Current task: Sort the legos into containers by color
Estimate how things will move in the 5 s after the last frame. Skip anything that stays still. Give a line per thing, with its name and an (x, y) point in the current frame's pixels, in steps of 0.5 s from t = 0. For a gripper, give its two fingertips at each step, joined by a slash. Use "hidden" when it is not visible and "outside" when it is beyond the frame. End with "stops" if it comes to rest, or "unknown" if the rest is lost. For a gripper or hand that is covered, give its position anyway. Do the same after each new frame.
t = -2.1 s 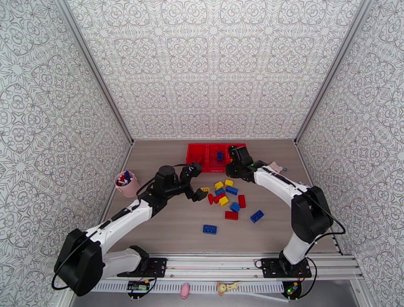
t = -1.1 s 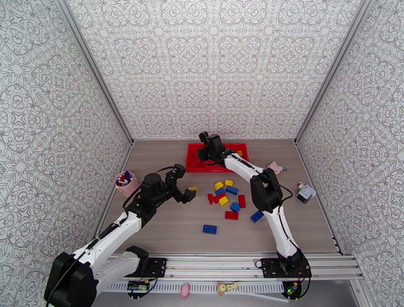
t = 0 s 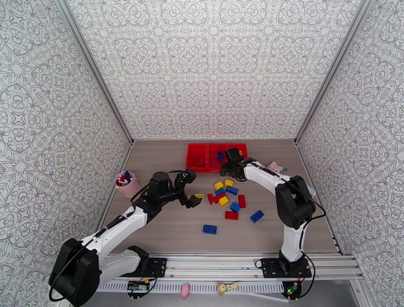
yellow lego brick: (229, 183) (229, 183) (229, 183) (234, 171) (239, 153) (236, 155) stops
left gripper: (203, 195)/(192, 178) (204, 196)/(194, 179) (205, 197)/(195, 179) (219, 199)/(209, 181) (223, 193)/(212, 176) (221, 193)/(210, 176) (212, 195)/(201, 177) (206, 201)/(197, 183) (207, 202)/(198, 184) stops
right gripper: (222, 174)/(234, 172) (223, 182)/(234, 181) (224, 182)/(232, 181) (230, 169)/(237, 169) (236, 150)/(244, 150) (231, 149)/(245, 148) (231, 165)/(244, 158) (229, 191)/(234, 176) (229, 196)/(234, 183) (230, 195)/(233, 186) (231, 190)/(234, 183)

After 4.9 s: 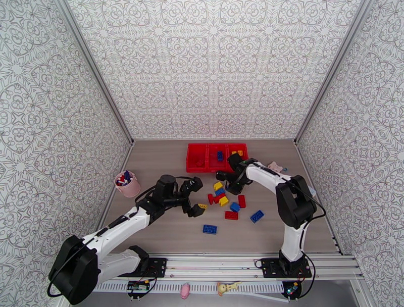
long blue lego brick: hidden (229, 180) (224, 167) (218, 154) (215, 154) (214, 158) (213, 159) (213, 159) (213, 159) (213, 159) hidden
long blue lego brick: (210, 229) (210, 229) (210, 229) (210, 229) (210, 229) (210, 229) (210, 229) (210, 229) (210, 229) (210, 228) (212, 207)
left gripper: (207, 206)/(199, 186) (210, 203)/(201, 184) (212, 198)/(202, 181) (214, 192)/(203, 177) (213, 193)/(203, 178) (211, 208)/(205, 190) (211, 229)/(210, 205) (209, 236)/(210, 214) (208, 236)/(209, 222) (207, 232)/(208, 224) (211, 211)/(210, 203)
right gripper: (231, 192)/(235, 184) (229, 183)/(232, 176) (223, 171)/(227, 164) (217, 158)/(221, 152) (213, 154)/(222, 148) (217, 155)/(230, 149) (223, 159)/(239, 154) (225, 161)/(241, 156) (225, 161)/(241, 156) (225, 162)/(242, 157) (228, 163)/(244, 157)

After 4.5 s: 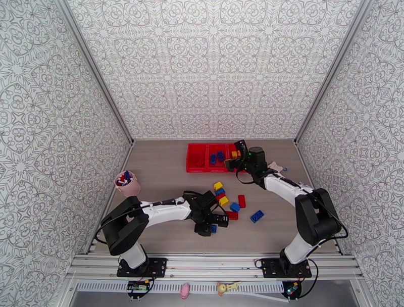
long blue lego brick: (210, 228) (212, 207) (215, 185) (217, 165) (220, 152) hidden hidden hidden (216, 164) stops
left gripper: (207, 232)/(208, 224) (211, 211)/(210, 203) (215, 190)/(212, 182) (219, 170)/(215, 163) (223, 157)/(218, 150) (224, 157)/(216, 146) (222, 169)/(213, 154) (219, 191)/(211, 173) (217, 209)/(210, 189) stops
right gripper: (225, 162)/(242, 157) (228, 163)/(244, 157) (230, 164)/(247, 156) (232, 165)/(249, 156) (231, 167)/(248, 158) (231, 166)/(248, 157) (232, 168)/(249, 160) (234, 175)/(250, 169) (236, 183)/(251, 179) (236, 194)/(248, 193) (232, 192)/(241, 191)

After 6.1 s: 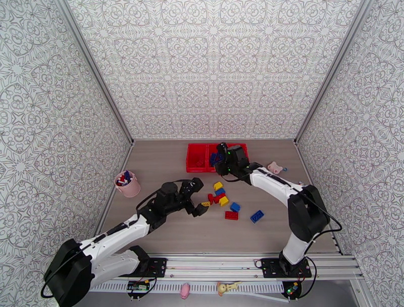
red lego brick: (210, 199) (210, 199) (210, 199) (210, 199) (210, 199) (210, 199) (208, 197) (205, 195) (201, 188) hidden (194, 151)
left gripper: (210, 203)/(199, 185) (207, 202)/(196, 185) (207, 198)/(194, 183) (206, 185)/(190, 181) (209, 190)/(198, 188) (212, 194)/(205, 195) (211, 194)/(204, 195) (208, 192)/(202, 193) (205, 186)/(199, 187) (198, 157)/(193, 158) (198, 147)/(191, 148)
right gripper: (216, 168)/(221, 165) (201, 155)/(206, 152) (196, 152)/(205, 147) (202, 156)/(217, 150) (213, 162)/(227, 155) (224, 169)/(238, 161) (226, 171)/(240, 162) (226, 171)/(240, 162) (224, 171)/(239, 162) (218, 172)/(233, 162) (217, 172)/(232, 162)

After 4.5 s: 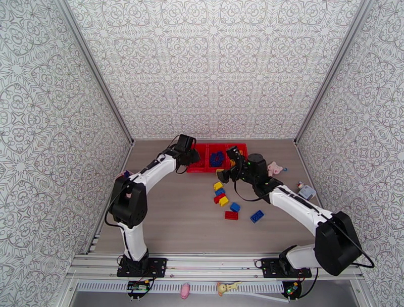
left gripper: (198, 157)/(193, 158) (198, 147)/(191, 148) (198, 156)/(187, 155) (197, 164)/(182, 163) (196, 173)/(178, 170) (202, 193)/(190, 178) (205, 197)/(194, 181) (206, 198)/(196, 182) (209, 199)/(199, 182) (214, 197)/(204, 181) (217, 196)/(207, 180)
right gripper: (218, 172)/(233, 162) (217, 172)/(232, 162) (217, 174)/(231, 164) (218, 176)/(230, 165) (218, 179)/(229, 167) (211, 187)/(222, 177) (210, 187)/(221, 179) (212, 186)/(220, 180) (215, 181)/(222, 177) (227, 163)/(234, 160) (233, 151)/(243, 149)

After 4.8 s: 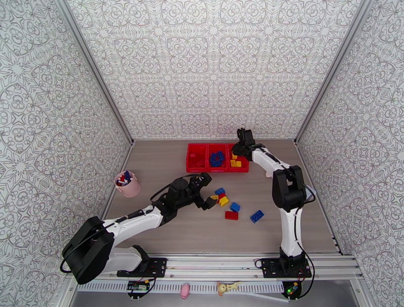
small blue lego brick: (220, 192) (220, 192) (220, 192) (220, 192) hidden hidden hidden hidden hidden hidden (218, 159)
left gripper: (217, 196)/(207, 180) (218, 196)/(208, 180) (220, 195)/(210, 179) (215, 202)/(206, 184) (211, 205)/(203, 187) (211, 205)/(203, 187) (211, 205)/(203, 187) (212, 205)/(204, 187) (212, 205)/(204, 187) (212, 205)/(204, 188) (214, 208)/(207, 190)
right gripper: (234, 152)/(241, 150) (232, 150)/(245, 147) (236, 162)/(251, 157) (222, 180)/(234, 170) (213, 193)/(224, 185) (213, 193)/(224, 188) (215, 193)/(223, 189) (216, 183)/(223, 179) (215, 163)/(222, 160) (212, 155)/(221, 151) (212, 153)/(224, 149)

